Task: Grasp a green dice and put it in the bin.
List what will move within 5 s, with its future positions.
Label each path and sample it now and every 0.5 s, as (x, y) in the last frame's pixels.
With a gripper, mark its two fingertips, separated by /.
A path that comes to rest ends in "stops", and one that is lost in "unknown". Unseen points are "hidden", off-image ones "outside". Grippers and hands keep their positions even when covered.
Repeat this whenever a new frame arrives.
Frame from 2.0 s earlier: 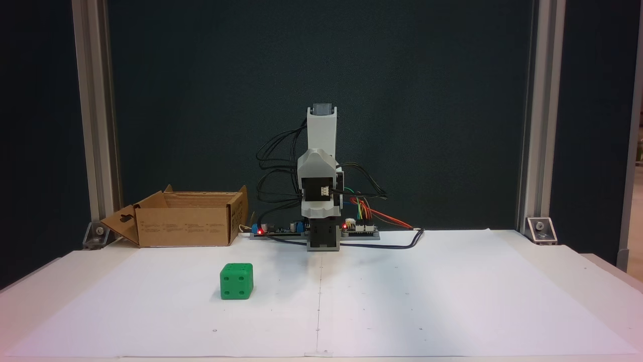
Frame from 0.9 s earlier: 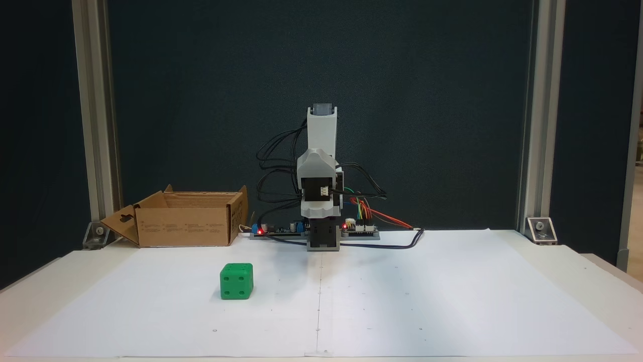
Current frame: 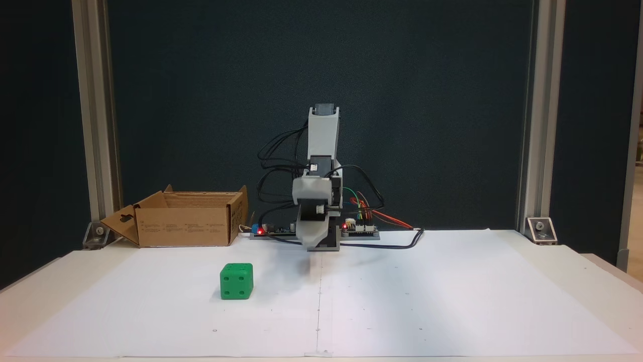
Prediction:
gripper: (313, 180)/(315, 221) (267, 171)/(277, 207) (257, 190)/(278, 201) (241, 206)/(260, 204) (233, 219)/(246, 215) (222, 234)/(234, 231) (226, 238)/(236, 234) (229, 246)/(238, 241) (232, 260)/(240, 250) (232, 271)/(240, 260) (227, 277)/(239, 265)

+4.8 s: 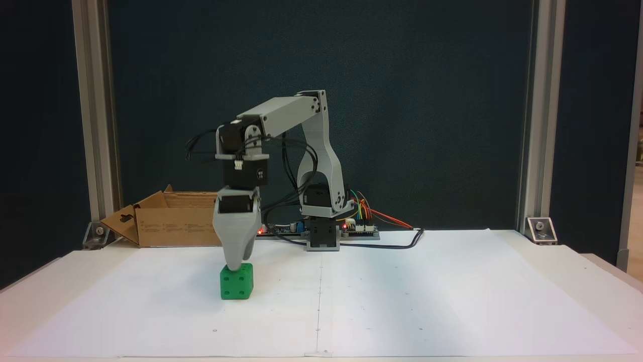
green dice: (236, 281) (236, 281) (236, 281) (236, 281) (236, 281) (236, 281) (237, 280) (230, 247) (221, 206) (215, 176) (193, 201)
gripper: (230, 277)/(239, 265) (228, 281)/(239, 268) (227, 289)/(239, 274) (223, 289)/(238, 275) (223, 296)/(237, 283) (223, 308)/(237, 293) (227, 306)/(236, 296) (232, 259)/(239, 256) (216, 199)/(227, 203) (189, 178)/(205, 183) (168, 199)/(183, 204)

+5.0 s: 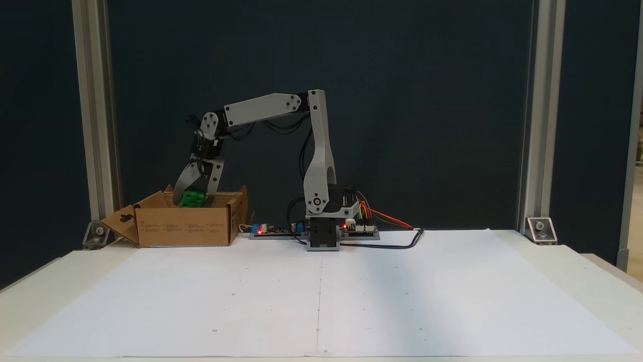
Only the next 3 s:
gripper: (168, 199)/(183, 204) (143, 178)/(171, 192) (135, 117)/(161, 152) (319, 130)/(316, 167) (322, 191)/(318, 225) (312, 158)/(309, 201) (318, 191)/(315, 230)

